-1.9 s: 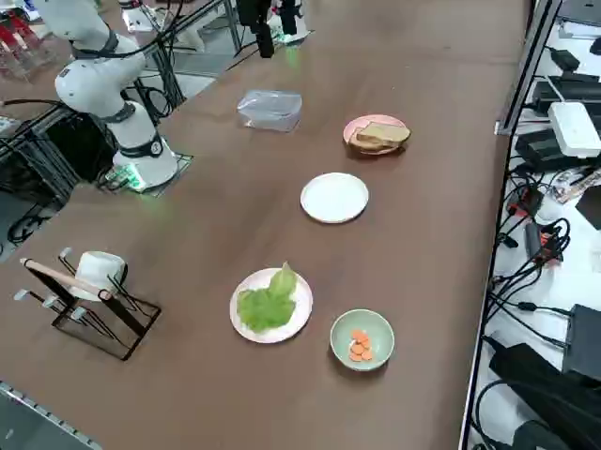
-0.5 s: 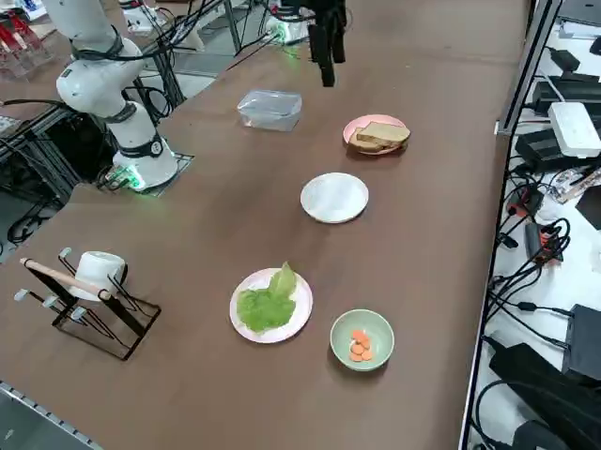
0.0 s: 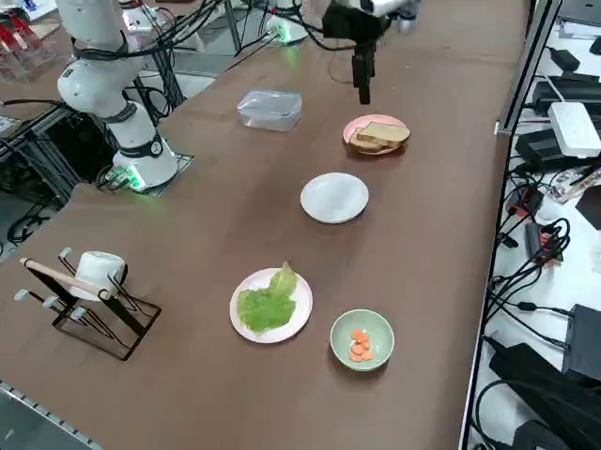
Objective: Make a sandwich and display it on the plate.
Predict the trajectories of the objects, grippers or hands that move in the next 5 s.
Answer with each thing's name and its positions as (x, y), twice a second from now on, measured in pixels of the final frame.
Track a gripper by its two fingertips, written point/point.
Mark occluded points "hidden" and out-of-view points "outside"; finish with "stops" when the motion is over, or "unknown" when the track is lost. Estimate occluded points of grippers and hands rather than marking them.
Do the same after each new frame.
gripper: (365, 102)/(371, 76) (390, 112)/(391, 84) (416, 122)/(415, 93) (420, 137)/(420, 109) (417, 147)/(416, 120) (413, 151)/(409, 124) (408, 152)/(403, 126) (407, 151)/(401, 126) (405, 152)/(399, 127) (403, 152)/(398, 130) (403, 150)/(398, 132)

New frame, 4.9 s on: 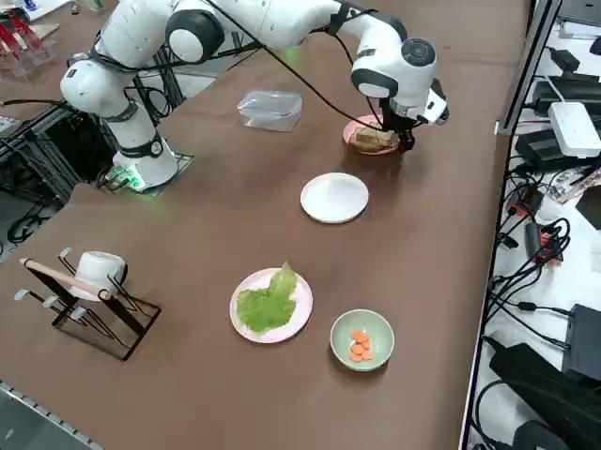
bread slice: (383, 134) (384, 129) (384, 125) (385, 120) (401, 94) (400, 96) (382, 126) (364, 153) (349, 174) (340, 183) (339, 182)
gripper: (403, 150)/(398, 132) (402, 148)/(399, 136) (403, 140)/(403, 138) (404, 123)/(404, 121) (412, 97)/(414, 95) (414, 86)/(416, 83) (388, 112)/(391, 110) (363, 156)/(365, 155) (343, 180)/(346, 179) (338, 182)/(341, 181) (330, 184)/(333, 183)

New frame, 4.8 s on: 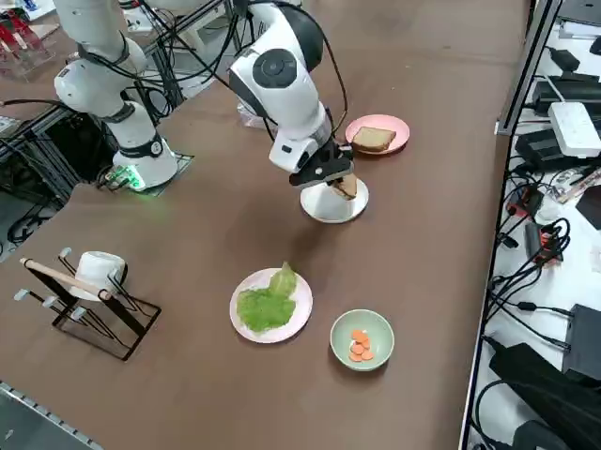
bread slice: (339, 182) (339, 182) (340, 182) (340, 184) (341, 187) (341, 189) (341, 191) (339, 193) stops
gripper: (334, 182)/(337, 181) (330, 185)/(333, 184) (333, 185)/(336, 184) (334, 186)/(337, 186) (336, 189)/(339, 188) (336, 191)/(339, 190) (335, 193)/(339, 192) (325, 197)/(345, 189) (319, 195)/(351, 182) (302, 203)/(337, 184) (302, 220)/(331, 192)

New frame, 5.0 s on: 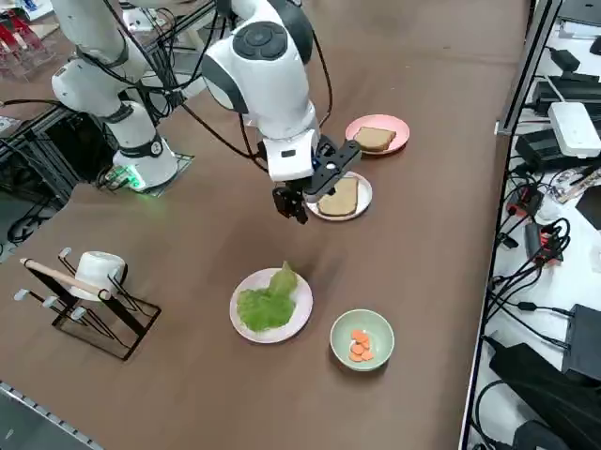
green bowl: (362, 340) (362, 340) (362, 340) (362, 340) (362, 340) (362, 340) (369, 302) (376, 264) (383, 226) (376, 203) (370, 180)
orange sausage slices: (361, 346) (361, 346) (361, 346) (361, 346) (361, 346) (361, 346) (366, 310) (372, 275) (377, 239) (371, 215) (365, 191)
gripper: (302, 220)/(331, 192) (320, 245)/(333, 212) (344, 286)/(348, 253) (358, 308)/(357, 276) (360, 328)/(358, 298) (357, 330)/(356, 317) (358, 321)/(358, 320) (369, 283)/(369, 282) (384, 209)/(384, 208) (390, 173)/(390, 172) (385, 151)/(386, 150)

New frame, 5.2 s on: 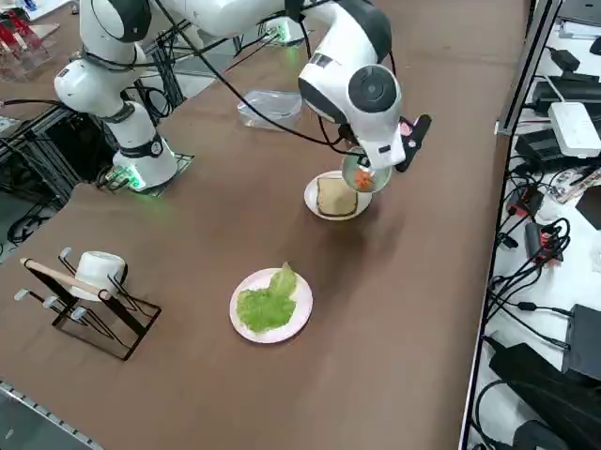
green bowl: (366, 169) (348, 163) (338, 162) (335, 166) (336, 169) (337, 171) (338, 171) (337, 169) (335, 166) (333, 163) hidden
orange sausage slices: (362, 179) hidden hidden hidden hidden hidden hidden hidden hidden (341, 195) hidden
gripper: (376, 150)/(377, 149) (358, 139)/(359, 138) (347, 142)/(347, 141) (343, 146)/(343, 145) (345, 145)/(345, 144) (344, 148)/(345, 147) (340, 155)/(339, 154) (337, 152)/(337, 151) (332, 148)/(332, 147) stops

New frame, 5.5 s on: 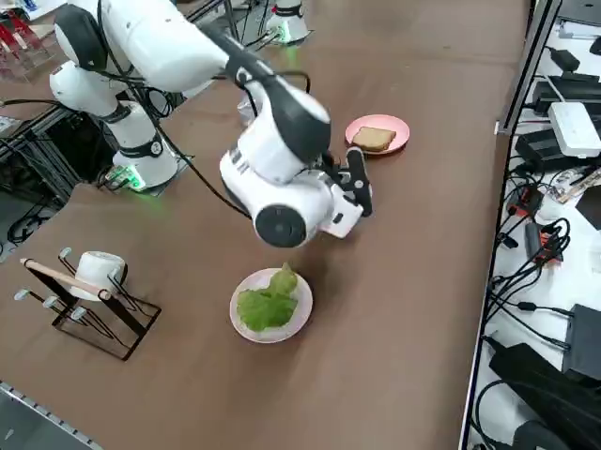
green bowl: hidden (354, 273) (356, 285) (359, 309) (359, 321) (357, 322) stops
gripper: (338, 174)/(338, 173) (350, 225)/(349, 224) (349, 272)/(349, 270) (355, 294)/(355, 293) (354, 303)/(354, 302) (352, 311)/(352, 298) (349, 304)/(348, 269) (308, 290)/(313, 253) (268, 297)/(280, 263) (250, 305)/(264, 272) (253, 312)/(266, 282)

